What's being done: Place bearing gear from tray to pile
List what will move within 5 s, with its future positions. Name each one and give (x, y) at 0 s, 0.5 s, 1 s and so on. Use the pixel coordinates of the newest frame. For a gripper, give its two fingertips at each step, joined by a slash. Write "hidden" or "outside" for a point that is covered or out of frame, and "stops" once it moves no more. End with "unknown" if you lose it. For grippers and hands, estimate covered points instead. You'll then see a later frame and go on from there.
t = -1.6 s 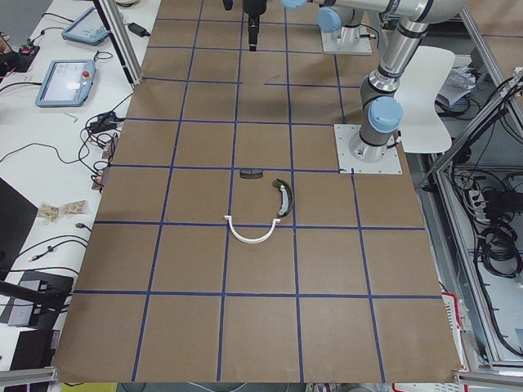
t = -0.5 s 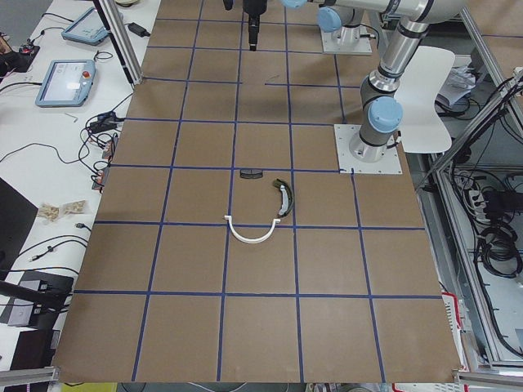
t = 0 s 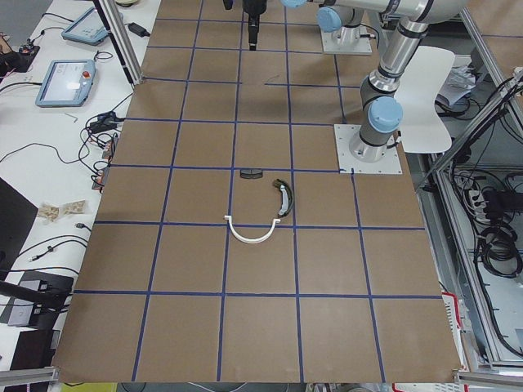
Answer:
small black bearing gear: hidden hidden hidden (231, 26) (239, 48) (246, 69) (253, 90) stops
robot's left gripper: (253, 51)/(254, 34) (253, 51)/(254, 34) (253, 51)/(254, 34) (253, 51)/(254, 35) (253, 51)/(254, 35) (253, 51)/(254, 35) (254, 51)/(255, 35) (253, 52)/(254, 36) (256, 70)/(255, 54) (259, 91)/(257, 76) (261, 96)/(259, 82)
robot's right gripper: outside outside outside (233, 31)/(234, 28) (245, 63)/(246, 61) (254, 87)/(255, 85) (253, 91)/(256, 84) (235, 54)/(240, 45) (236, 12)/(240, 3) outside outside

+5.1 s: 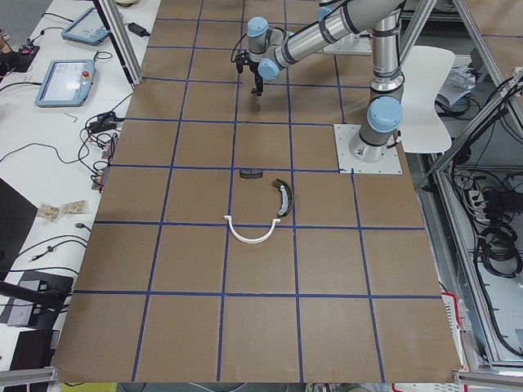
small black bearing gear: (253, 90) (253, 90) (253, 90) (253, 91) (253, 95) (249, 109) (247, 126) (248, 148) (249, 171) (251, 186) (252, 186)
small black bearing gear: hidden hidden hidden hidden hidden hidden hidden hidden hidden (235, 49) (245, 72)
robot's left gripper: (260, 96)/(258, 82) (256, 98)/(255, 84) (255, 98)/(254, 84) (255, 96)/(254, 89) (252, 93)/(252, 90) (248, 108)/(248, 104) (247, 128)/(247, 125) (247, 157)/(247, 152) (249, 179)/(250, 174) (249, 185)/(250, 172) (244, 176)/(246, 158)
robot's right gripper: outside outside outside outside outside outside outside outside (229, 19)/(230, 17) (237, 57)/(239, 54) (250, 80)/(251, 78)

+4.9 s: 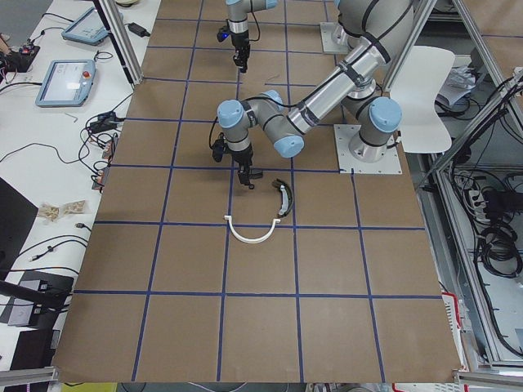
small black bearing gear: (244, 70) (248, 77) (253, 84) (258, 91) (258, 91) (258, 91) (258, 91) (253, 97) (246, 104) (239, 112) (237, 153)
robot's left gripper: (247, 182)/(249, 164) (241, 158)/(242, 140) (242, 136)/(243, 120) (248, 114)/(247, 100) (257, 94)/(255, 81) (261, 95)/(260, 82) (260, 98)/(258, 85) (259, 96)/(259, 92) (251, 97)/(250, 93) (240, 116)/(240, 111) (239, 158)/(241, 152)
robot's right gripper: (246, 76)/(248, 74) (256, 85)/(257, 83) (251, 83)/(257, 75) (236, 45)/(242, 37) (243, 4)/outside outside outside stops

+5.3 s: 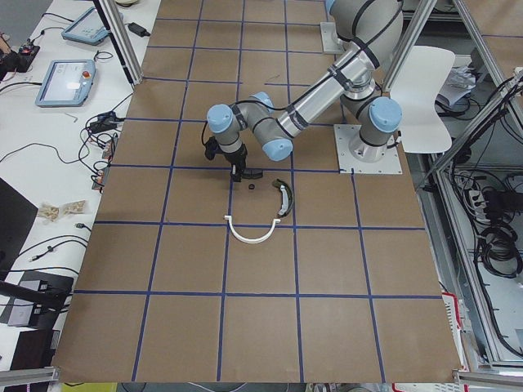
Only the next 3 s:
small black bearing gear: (237, 180) (245, 187) (252, 193) stops
robot's left gripper: (243, 177)/(244, 171) (249, 194)/(250, 188) (248, 197)/(251, 184) (244, 172)/(247, 152) (244, 105)/(243, 86) (248, 64)/(248, 47) (251, 57)/(252, 41)

